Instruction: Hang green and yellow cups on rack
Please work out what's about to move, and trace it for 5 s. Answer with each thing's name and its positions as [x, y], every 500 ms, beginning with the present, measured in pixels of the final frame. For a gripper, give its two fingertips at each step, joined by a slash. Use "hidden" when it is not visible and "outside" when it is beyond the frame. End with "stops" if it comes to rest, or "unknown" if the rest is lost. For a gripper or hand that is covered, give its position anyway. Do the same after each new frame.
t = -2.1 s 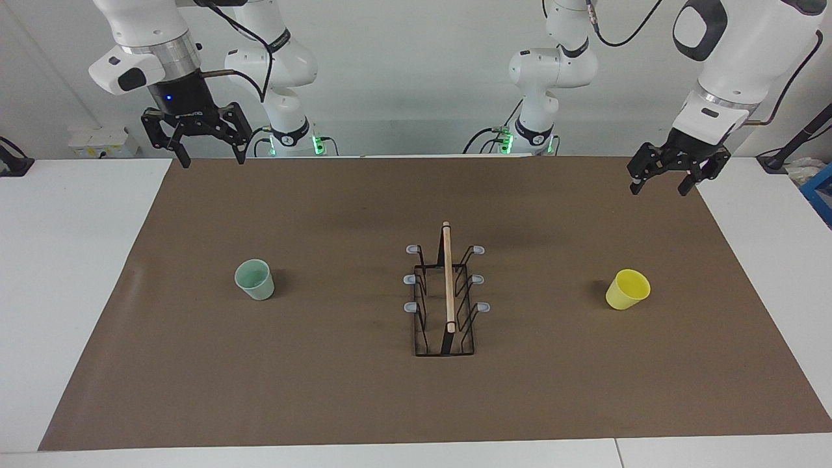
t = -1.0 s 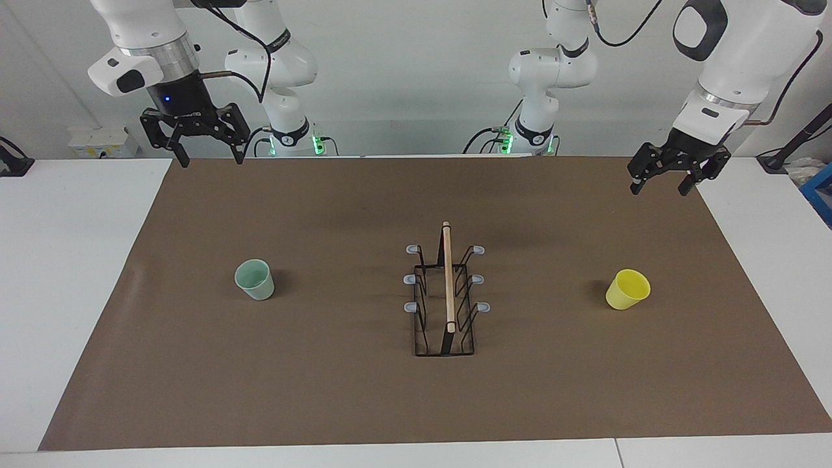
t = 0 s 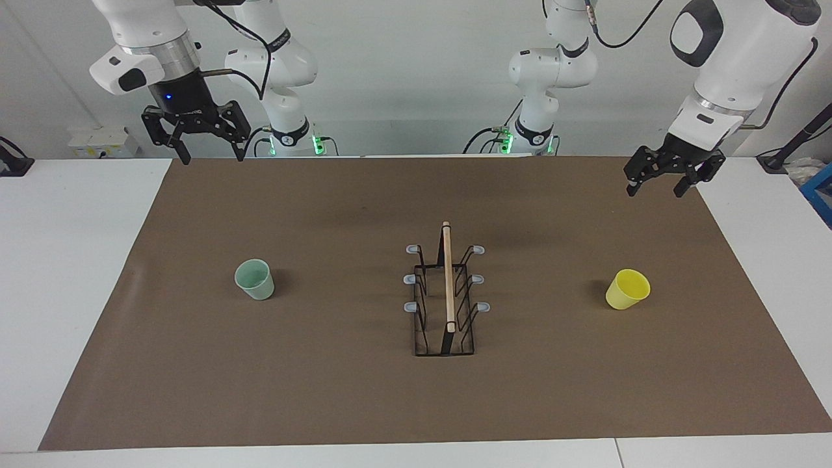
robot's left gripper: [634, 193]/[678, 193] [635, 222]/[672, 218] [666, 262]/[685, 245] [678, 301]/[673, 271] [682, 319]/[665, 286] [684, 316]/[664, 284] [672, 308]/[649, 278] [659, 308]/[636, 280] [653, 311]/[628, 282] [648, 310]/[623, 281] [637, 312]/[613, 283]
robot's right gripper: [189, 161]/[239, 158] [189, 161]/[239, 158] [178, 159]/[227, 158] [183, 154]/[232, 152] [194, 165]/[244, 156] [217, 208]/[262, 196] [226, 225]/[268, 209] [241, 247]/[273, 229] [245, 262]/[265, 235] [268, 280]/[280, 251] [273, 289]/[283, 261]

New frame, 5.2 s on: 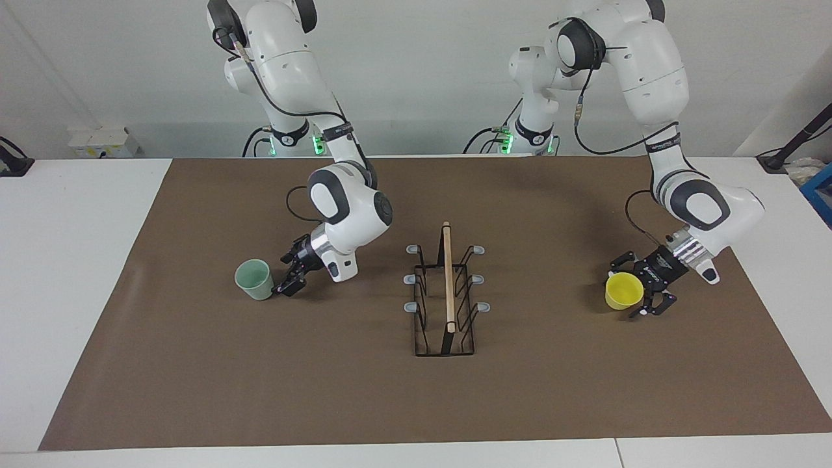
green cup: [255, 279] [255, 279] [254, 281] [251, 286] [248, 289] [250, 286] [268, 270] [303, 251] [346, 220] [369, 199] [385, 190]
yellow cup: [624, 291] [623, 294] [630, 291] [637, 280] [630, 268] [613, 264] [581, 265] [565, 269] [542, 264] [516, 247] [499, 239]
robot's left gripper: [632, 315]/[607, 287] [625, 314]/[607, 293] [633, 314]/[614, 294] [645, 303]/[625, 282] [641, 291]/[625, 270] [620, 288]/[611, 267] [593, 291]/[596, 270] [563, 290]/[577, 272] [538, 283]/[552, 264] [512, 263]/[527, 246] [500, 257]/[516, 243]
robot's right gripper: [274, 291]/[282, 263] [271, 293]/[276, 265] [264, 298]/[265, 270] [258, 307]/[256, 279] [256, 305]/[255, 285] [255, 303]/[256, 283] [270, 284]/[279, 264] [298, 262]/[315, 243] [342, 233]/[363, 210] [355, 217]/[374, 190] [387, 200]/[409, 173]

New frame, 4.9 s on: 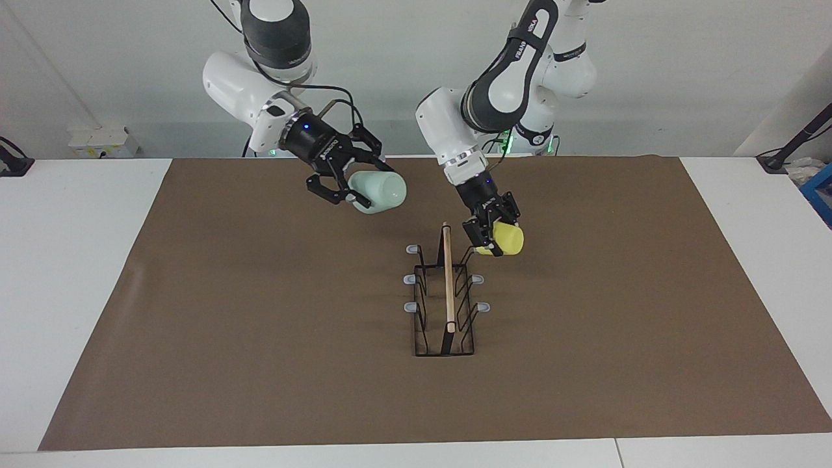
green cup: [377, 191] [406, 190] [414, 233] [424, 234] [422, 235] [426, 234] [426, 237] [422, 242] [420, 245] [416, 252] [416, 254]
yellow cup: [501, 239] [496, 239] [486, 238] [482, 238] [469, 263] stops
robot's left gripper: [502, 257]/[518, 242] [493, 256]/[509, 242] [485, 254]/[502, 241] [483, 254]/[501, 241] [478, 251]/[504, 234] [508, 252]/[540, 230] [544, 252]/[583, 234] [584, 234]/[629, 228] [629, 202]/[676, 203] [618, 181]/[666, 184] [608, 178]/[654, 181]
robot's right gripper: [369, 206]/[390, 178] [405, 215]/[424, 192] [410, 243]/[428, 221] [418, 242]/[437, 221] [418, 244]/[436, 223] [424, 242]/[442, 221] [417, 249]/[436, 228] [418, 251]/[437, 230] [417, 250]/[433, 230] [411, 259]/[427, 239] [403, 262]/[424, 235]

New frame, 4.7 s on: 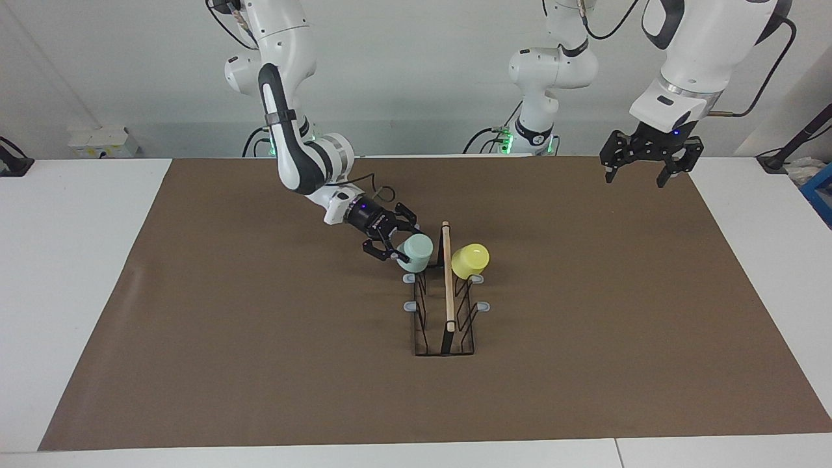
robot's right gripper: [409, 260]/[425, 240] [401, 262]/[422, 235] [400, 232]/[425, 207] [386, 210]/[416, 189] [362, 226]/[386, 210] [330, 242]/[344, 225] [296, 237]/[308, 207] [262, 237]/[293, 206] [251, 230]/[292, 211] [244, 217]/[288, 204] [243, 215]/[287, 203]

